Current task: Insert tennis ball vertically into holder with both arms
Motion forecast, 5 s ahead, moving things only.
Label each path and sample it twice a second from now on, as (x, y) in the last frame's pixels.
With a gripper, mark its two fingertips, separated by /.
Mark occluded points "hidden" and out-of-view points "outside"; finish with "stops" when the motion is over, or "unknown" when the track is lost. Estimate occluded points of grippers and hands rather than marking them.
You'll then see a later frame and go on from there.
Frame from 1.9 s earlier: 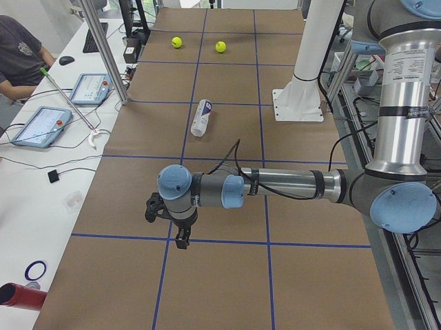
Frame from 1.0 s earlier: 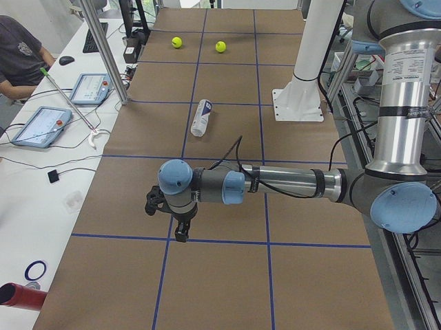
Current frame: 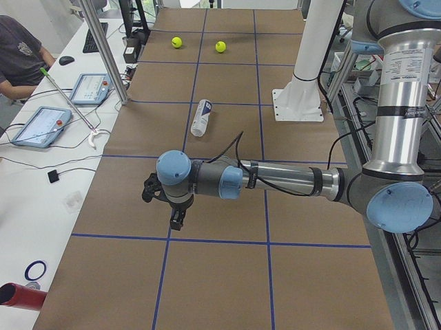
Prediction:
robot's left gripper: (180, 223)/(188, 200) (175, 211)/(185, 189) (171, 195)/(181, 178) (169, 161)/(179, 150) (177, 124)/(188, 116) (190, 99)/(204, 95) (189, 94)/(205, 94) (193, 95)/(209, 98) (198, 96)/(213, 101) (201, 99)/(215, 104) (200, 102)/(215, 107)

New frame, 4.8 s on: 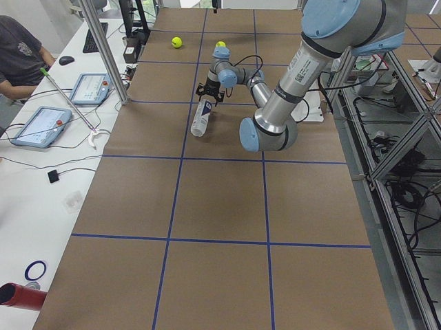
clear tennis ball can: (201, 118) (201, 118) (201, 118) (201, 117) (201, 110) (201, 95) (201, 79) stops
robot's left gripper: (201, 101)/(215, 106) (199, 103)/(213, 108) (197, 104)/(212, 109) (197, 105)/(211, 110) (197, 100)/(208, 104) (191, 77)/(203, 80) (191, 58)/(203, 57) (190, 59)/(202, 56) stops
robot's right gripper: (216, 14)/(217, 10) (216, 14)/(217, 10) (216, 14)/(217, 10) (216, 14)/(217, 10) (216, 13)/(217, 10) (214, 13)/(215, 9) (212, 15)/(212, 10) (214, 29)/(213, 23) (221, 42)/(219, 35) (223, 46)/(220, 38) (222, 50)/(219, 42)

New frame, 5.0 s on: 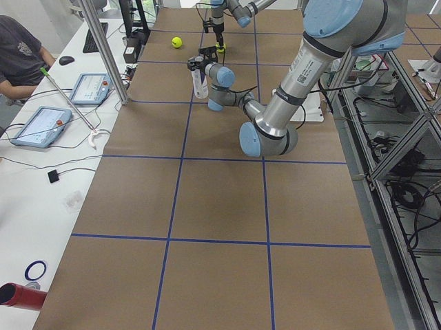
clear tennis ball can: (199, 80) (199, 81) (199, 81) (199, 82) (202, 82) (206, 80) (206, 82) (207, 84) stops
yellow tennis ball: (220, 47) (220, 47) (220, 47) (217, 47) (211, 45) (204, 42) stops
robot's left gripper: (190, 62)/(202, 59) (190, 62)/(202, 59) (190, 63)/(202, 60) (190, 64)/(202, 61) (193, 67)/(204, 63) (198, 66)/(210, 61) (200, 68)/(211, 63) (200, 72)/(211, 67) stops
robot's right gripper: (222, 49)/(219, 42) (221, 51)/(219, 44) (222, 52)/(220, 47) (217, 51)/(215, 47) (206, 50)/(206, 46) (202, 45)/(203, 42) (200, 44)/(202, 41) (199, 43)/(201, 40) (199, 42)/(201, 39) (200, 42)/(201, 39) (201, 47)/(203, 45)

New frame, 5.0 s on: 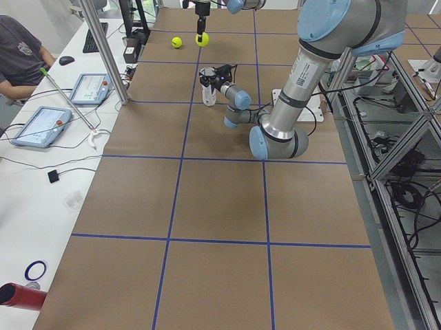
yellow tennis ball: (202, 39) (204, 50) (205, 56) (206, 61) (207, 64) (207, 67) (207, 69) stops
robot's right gripper: (201, 47)/(203, 44) (201, 55)/(203, 52) (203, 61)/(205, 58) (204, 66)/(206, 62) (203, 68)/(205, 64) (203, 69)/(205, 65) (202, 68)/(205, 63) (202, 68)/(206, 63) (202, 68)/(206, 62) (201, 63)/(204, 58) (196, 53)/(199, 47)

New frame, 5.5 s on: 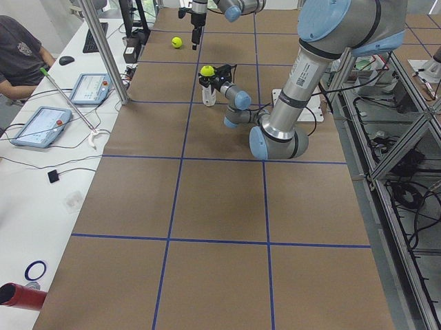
robot's right gripper: (194, 50)/(197, 45) (194, 50)/(197, 44) (194, 49)/(197, 43) (194, 49)/(197, 43) (194, 49)/(197, 43) (194, 47)/(197, 42) (182, 38)/(186, 32) (175, 35)/(177, 28) (176, 38)/(177, 31) (177, 43)/(177, 36) (179, 46)/(178, 38)

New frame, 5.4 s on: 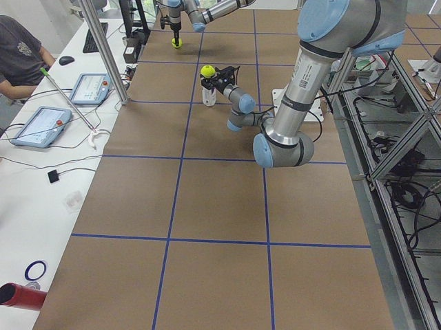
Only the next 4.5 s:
yellow tennis ball: (176, 43) (173, 40) (177, 37) (182, 34) (187, 31) (194, 35) (200, 40) (205, 46) (208, 52) (206, 56)
robot's right gripper: (178, 46)/(178, 38) (175, 44)/(175, 38) (175, 37)/(175, 30) (178, 33)/(179, 28) (187, 34)/(190, 29) (194, 37)/(197, 33) (200, 41)/(203, 38) (206, 49)/(210, 46) (208, 54)/(211, 50) (205, 58)/(209, 54)

